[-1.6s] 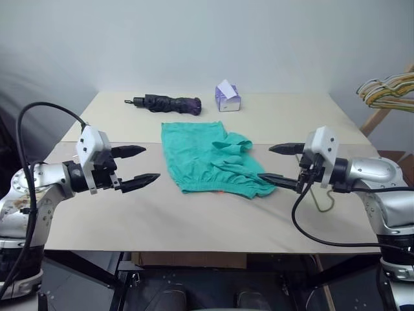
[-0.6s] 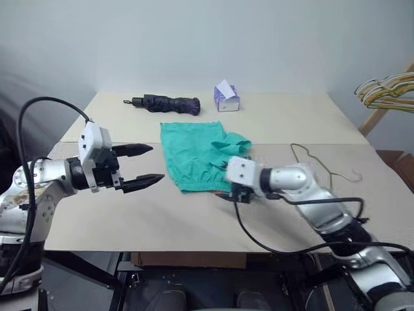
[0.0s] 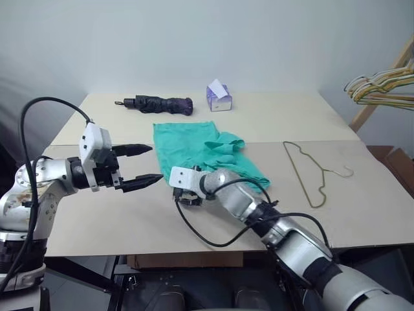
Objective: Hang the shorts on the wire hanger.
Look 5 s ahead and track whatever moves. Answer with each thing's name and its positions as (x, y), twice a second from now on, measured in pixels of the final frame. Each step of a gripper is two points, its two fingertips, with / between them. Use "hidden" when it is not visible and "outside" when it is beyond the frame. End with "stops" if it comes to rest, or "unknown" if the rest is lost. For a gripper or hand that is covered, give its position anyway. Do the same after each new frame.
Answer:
teal shorts: (202, 159) (209, 164) (215, 170) (220, 174) (218, 173) (214, 173) (218, 174) (220, 173) (219, 170) (209, 176) (206, 185)
olive wire hanger: (313, 173) (310, 172) (308, 171) (305, 170) (302, 169) (297, 167) (298, 167) (299, 168) (297, 167) (293, 165) (300, 168)
left gripper: (153, 148)/(164, 175) (157, 149)/(168, 175) (161, 149)/(171, 176) (166, 151)/(175, 178) (171, 157)/(179, 184) (168, 161)/(175, 189) (158, 173)/(160, 199) (165, 168)/(163, 189) (163, 175)/(163, 180) (145, 186)/(145, 190) (137, 182)/(137, 190)
right gripper: (182, 180)/(177, 197) (212, 186)/(209, 198) (242, 192)/(241, 200) (262, 196)/(263, 204) (244, 196)/(243, 215) (239, 204)/(239, 210) (257, 201)/(257, 205) (259, 196)/(259, 201) (261, 192)/(261, 196) (267, 186)/(267, 191) (266, 170)/(266, 176)

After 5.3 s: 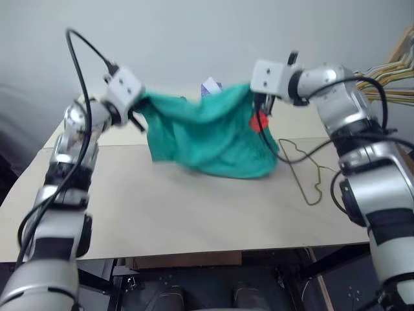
teal shorts: (212, 134) (206, 50) (201, 113) (195, 175) (194, 203) (195, 207) (193, 211) (187, 213) (181, 215) (175, 217) (173, 218)
olive wire hanger: (309, 170) (307, 170) (304, 169) (300, 168) (299, 168) (301, 168) (299, 167) (279, 156) (260, 144) (245, 134) (238, 129)
left gripper: (149, 98)/(148, 103) (126, 13)/(125, 18) (131, 114)/(130, 120) (136, 215)/(135, 221) (146, 235)/(147, 250) (166, 189)/(169, 212) (184, 152)/(189, 181) (190, 144)/(194, 170) (196, 135)/(200, 160) (201, 140)/(204, 162) (201, 149)/(203, 160)
right gripper: (252, 95)/(253, 99) (275, 26)/(273, 30) (268, 102)/(267, 107) (260, 178)/(262, 183) (266, 204)/(270, 213) (290, 196)/(293, 205) (303, 189)/(305, 196) (297, 168)/(298, 174) (290, 147)/(291, 151) (284, 130)/(285, 134) (280, 125)/(279, 134)

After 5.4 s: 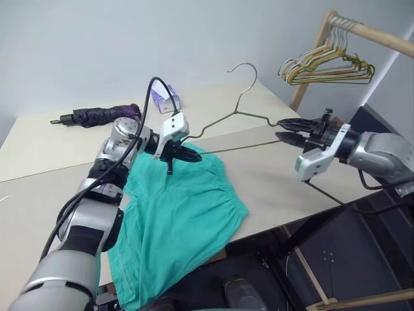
teal shorts: (171, 219) (175, 217) (183, 215) (184, 214) (185, 214) (186, 214) (187, 213) (189, 213) (195, 209) (198, 208) (193, 204)
olive wire hanger: (234, 126) (227, 134) (230, 140) (230, 146) (255, 165) (285, 186) (284, 186) (275, 179) (268, 178) (265, 176) (258, 153)
left gripper: (201, 156)/(202, 159) (187, 151)/(187, 155) (189, 155)/(189, 158) (191, 158)/(191, 162) (191, 161)/(191, 176) (191, 165)/(192, 192) (190, 165)/(191, 195) (188, 165)/(190, 194) (179, 165)/(183, 194) (177, 162)/(182, 192) (176, 134)/(183, 163)
right gripper: (277, 122)/(275, 134) (278, 130)/(271, 159) (264, 149)/(260, 165) (260, 162)/(259, 167) (273, 192)/(273, 196) (289, 227)/(290, 231) (289, 229)/(290, 232) (285, 220)/(287, 223) (285, 214)/(286, 216) (279, 211)/(281, 213) (275, 186)/(276, 189)

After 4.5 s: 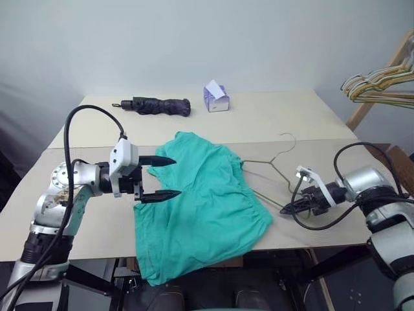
teal shorts: (198, 208) (193, 204) (184, 204) (174, 210) (170, 212) (172, 211) (173, 211) (179, 211) (186, 211) (198, 209) (205, 207)
olive wire hanger: (265, 176) (258, 153) (240, 143) (220, 150) (214, 152) (209, 136) (208, 131) (209, 131) (210, 133) (206, 156) (207, 171)
left gripper: (177, 162)/(182, 192) (176, 134)/(183, 163) (179, 110)/(183, 143) (182, 128)/(181, 153) (179, 152)/(177, 160) (172, 155)/(172, 158) (172, 158)/(172, 161) (175, 159)/(175, 162) (177, 160)/(178, 163) (171, 172)/(171, 175) (165, 177)/(166, 180)
right gripper: (279, 211)/(281, 213) (275, 186)/(276, 189) (266, 171)/(267, 174) (256, 172)/(256, 176) (250, 174)/(250, 178) (282, 150)/(270, 172) (266, 178)/(251, 191) (249, 190)/(240, 196) (235, 194)/(235, 197) (253, 184)/(252, 187) (263, 186)/(262, 189)

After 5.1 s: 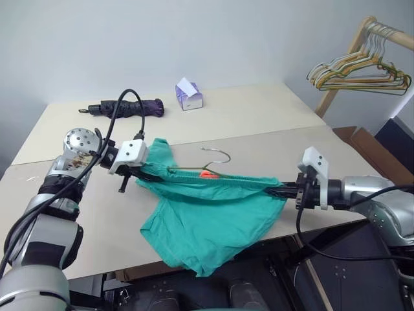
teal shorts: (206, 207) (203, 203) (224, 183) (232, 183) (232, 183) (271, 177) (310, 170) (349, 171) (368, 188) (372, 193) (367, 193)
olive wire hanger: (207, 174) (191, 157) (218, 132) (226, 133) (228, 125) (297, 121) (367, 118) (413, 116) hidden hidden hidden
left gripper: (164, 178)/(164, 181) (156, 173)/(157, 176) (182, 153)/(183, 155) (191, 155)/(191, 157) (191, 153)/(191, 155) (203, 117)/(209, 126) (215, 82)/(227, 96) (220, 60)/(237, 78) (216, 62)/(234, 80) (215, 63)/(233, 83) (210, 72)/(228, 94)
right gripper: (265, 189)/(264, 191) (282, 159)/(277, 167) (288, 111)/(276, 135) (265, 142)/(263, 147) (266, 143)/(265, 147) (310, 141)/(309, 144) (355, 138)/(354, 142) (391, 132)/(389, 135) outside (401, 144)/(398, 152) (366, 129)/(356, 135)

